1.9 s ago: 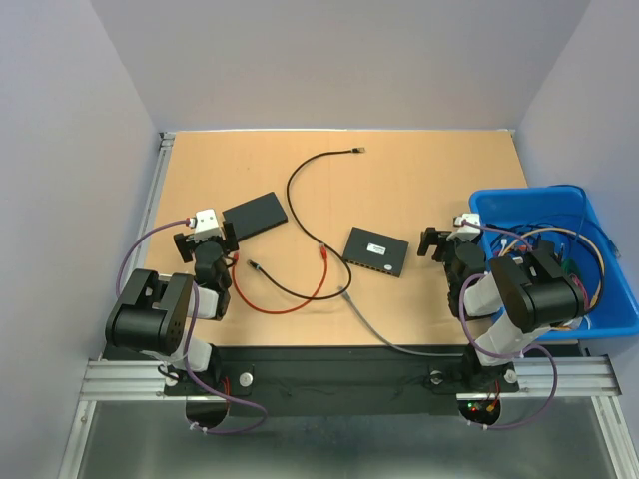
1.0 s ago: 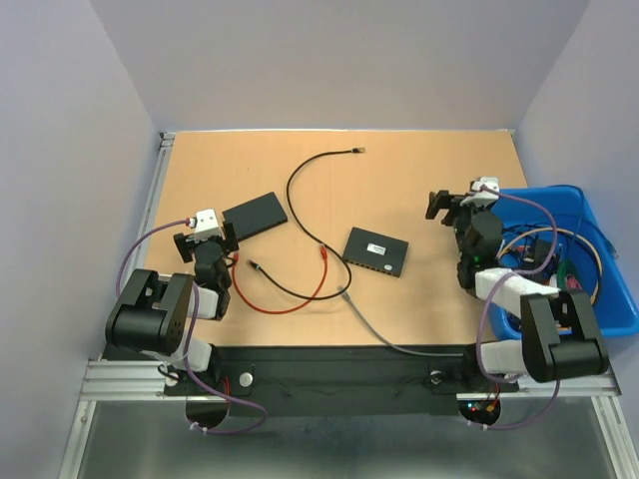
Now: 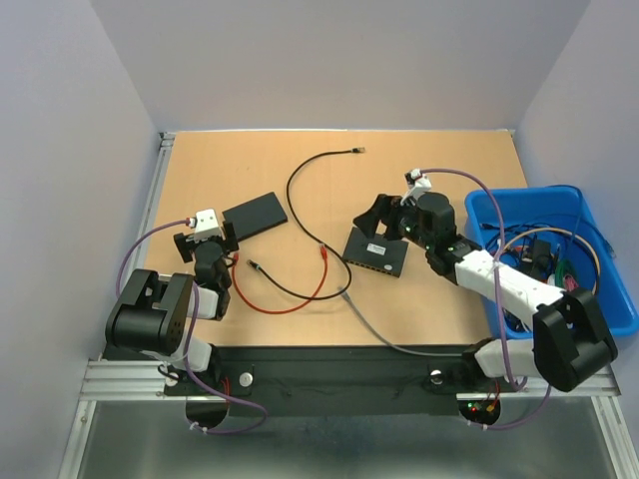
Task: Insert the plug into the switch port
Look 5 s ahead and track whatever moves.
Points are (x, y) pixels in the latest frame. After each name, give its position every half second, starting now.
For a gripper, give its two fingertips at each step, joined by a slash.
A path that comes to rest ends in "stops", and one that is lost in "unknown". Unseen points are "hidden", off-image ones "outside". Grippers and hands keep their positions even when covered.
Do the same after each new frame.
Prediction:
black network switch with white label: (375, 251) (375, 251) (375, 251) (375, 251) (375, 251) (358, 232) (335, 213) (330, 209) stops
robot's left gripper: (189, 234)/(220, 226) (189, 233)/(220, 226) (180, 176)/(210, 160) (290, 192)/(319, 195) (333, 229)/(352, 236) (332, 229)/(350, 234) (302, 215)/(319, 215) (296, 209)/(317, 208) (292, 206)/(313, 203) (284, 210)/(306, 207) (283, 210)/(304, 206)
robot's right gripper: (353, 221)/(377, 219) (369, 239)/(400, 243) (377, 243)/(409, 248) (380, 248)/(410, 255) (385, 257)/(412, 267) (371, 232)/(385, 237) (341, 202)/(359, 206) (360, 209)/(386, 210) (354, 279)/(366, 276) (344, 297)/(356, 293) (342, 301)/(354, 296)

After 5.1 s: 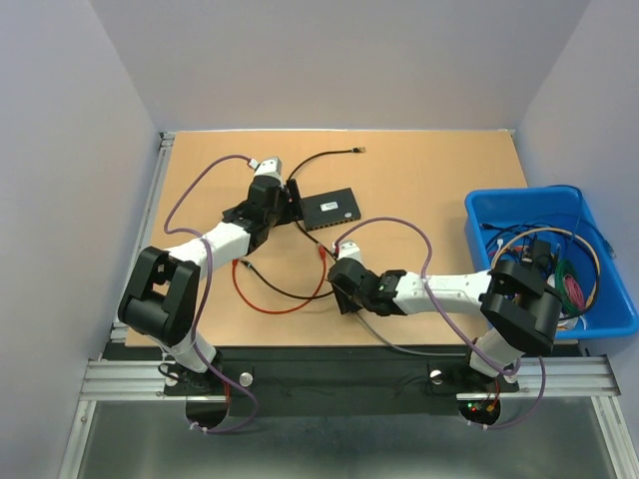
grey ethernet cable: (391, 342) (391, 342) (391, 342) (389, 344) (390, 346) (403, 326) (397, 309) (393, 302) (390, 298) stops
robot's left gripper: (283, 210)/(304, 206) (281, 212)/(303, 209) (281, 212)/(303, 209) (281, 212)/(302, 209) (279, 213)/(301, 210) (268, 181)/(298, 177) (292, 169)/(317, 170) (305, 177)/(327, 182) (306, 183)/(327, 189) (308, 187)/(328, 193) (311, 186)/(330, 193)
robot's right gripper: (340, 301)/(352, 296) (338, 299)/(348, 294) (344, 296)/(352, 291) (345, 294)/(346, 294) (357, 292)/(357, 292) (380, 263)/(380, 263) (362, 245)/(362, 245) (350, 238)/(350, 238) (345, 231)/(345, 231) (347, 226)/(347, 226) (347, 225)/(347, 225)

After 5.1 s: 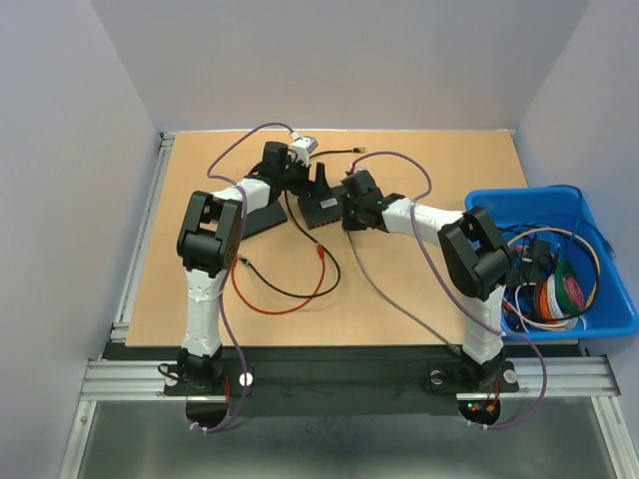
black network switch with white label: (327, 206) (327, 205) (327, 205) (327, 205) (327, 203) (329, 202) (328, 198) (326, 189) (327, 187) (330, 191) (331, 191)
grey ethernet cable: (390, 297) (390, 297) (391, 296) (392, 294) (392, 292) (392, 290) (391, 286) (388, 275) (388, 272) (390, 277) (390, 277)
robot's left gripper: (312, 186)/(331, 192) (321, 190)/(339, 198) (326, 191)/(339, 198) (327, 190)/(336, 194) (327, 187)/(335, 192) (330, 186)/(337, 192) (332, 185)/(339, 192) (334, 184)/(341, 190) (342, 192)/(349, 199) (337, 199)/(349, 204) (314, 191)/(330, 192)
robot's right gripper: (347, 225)/(347, 225) (346, 223)/(346, 223) (348, 222)/(348, 222) (349, 221)/(349, 221) (348, 218)/(348, 218) (350, 216)/(350, 216) (350, 212)/(350, 212) (341, 194)/(341, 194) (343, 201)/(356, 196) (360, 185)/(384, 182) (356, 202)/(378, 199)

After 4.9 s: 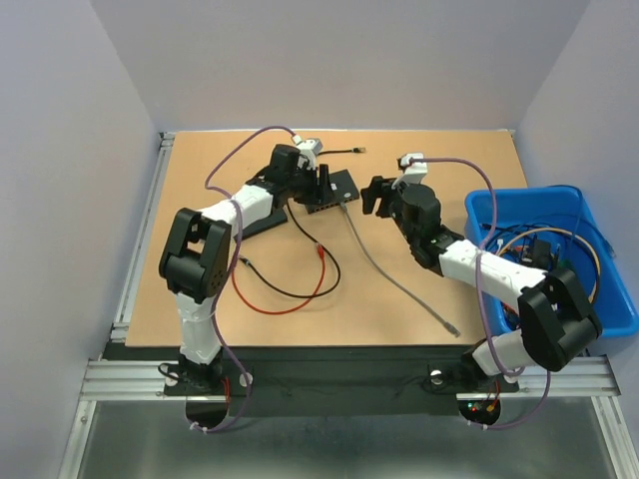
black network switch with white label: (332, 191) (331, 191) (341, 185) (377, 180) (384, 180) stops
grey ethernet cable: (390, 277) (390, 277) (393, 277) (414, 278) (419, 278) stops
red ethernet cable: (281, 288) (281, 288) (281, 288) (281, 288) (281, 288) (281, 288) (281, 288) (280, 288) (278, 285) (295, 257) (300, 281)
black ethernet cable: (305, 232) (305, 232) (305, 232) (305, 232) (305, 232) (305, 232) (305, 232) (305, 234) (305, 233) (306, 230) (312, 245)
robot's left gripper: (320, 197)/(336, 198) (295, 192)/(312, 191) (307, 194)/(323, 191) (357, 193)/(372, 191) (290, 170)/(306, 165) (269, 193)/(286, 188) (259, 195)/(275, 189) (255, 193)/(271, 186) (259, 195)/(271, 190) (285, 192)/(296, 193) (302, 229)/(308, 226)
robot's right gripper: (362, 190)/(385, 187) (353, 236)/(375, 232) (359, 234)/(383, 231) (365, 232)/(390, 230) (337, 250)/(358, 244) (315, 255)/(328, 250) (315, 258)/(324, 255) (314, 254)/(321, 252) (313, 245)/(314, 244) (320, 208)/(321, 208) (313, 222)/(313, 222)

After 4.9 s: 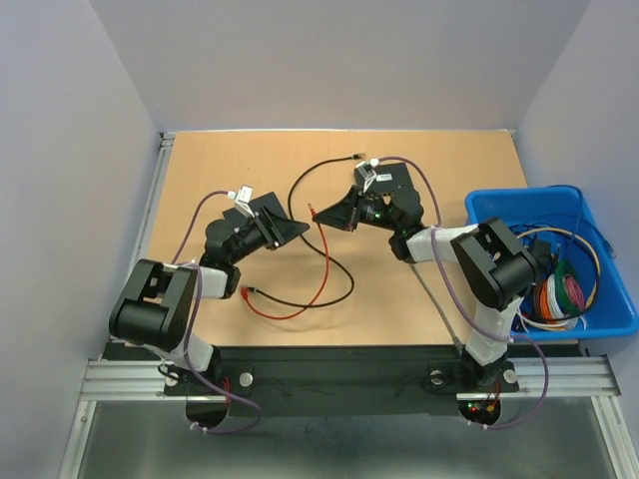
red ethernet cable: (299, 278) (309, 294) (306, 298) (308, 297) (308, 297) (304, 296) (311, 289) (318, 295) (321, 296) (321, 300) (327, 312)
black ethernet cable: (312, 242) (318, 259) (318, 263) stops
robot's left gripper: (301, 226)/(308, 224) (302, 225)/(307, 222) (304, 211)/(312, 219) (304, 202)/(314, 212) (308, 205)/(316, 214) (313, 210)/(313, 210) (308, 197)/(310, 197) (306, 199)/(308, 199) (307, 202)/(309, 202) (302, 204)/(318, 201) (294, 201)/(306, 205)
robot's right gripper: (313, 219)/(313, 219) (313, 225)/(313, 225) (308, 231)/(308, 231) (308, 231)/(308, 230) (308, 230)/(308, 230) (308, 228)/(308, 228) (309, 213)/(315, 209) (310, 219)/(320, 213) (303, 223)/(310, 218) (305, 227)/(305, 227) (298, 239)/(298, 239)

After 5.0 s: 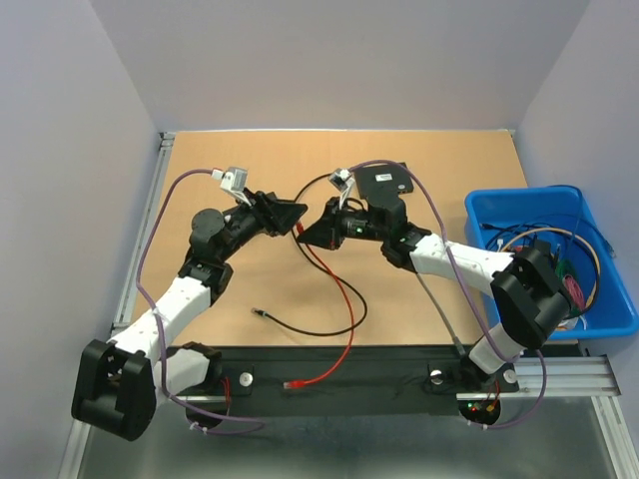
red ethernet cable: (327, 312) (341, 310) (346, 293) (344, 279) (341, 271) (341, 269) stops
robot's left gripper: (294, 201)/(306, 205) (298, 207)/(305, 212) (302, 211)/(302, 211) (293, 206)/(293, 206) (289, 208)/(290, 208) (289, 208)/(290, 208) (289, 207)/(289, 207) (289, 207)/(289, 207) (289, 206)/(289, 206) (281, 207)/(294, 205) (251, 205)/(269, 196)
robot's right gripper: (298, 239)/(298, 239) (298, 233)/(298, 233) (298, 234)/(299, 229) (303, 222)/(313, 215) (290, 223)/(299, 216) (289, 222)/(297, 216) (286, 223)/(290, 220) (286, 221)/(294, 216) (287, 218)/(292, 216) (289, 218)/(290, 218) (292, 232)/(293, 232)

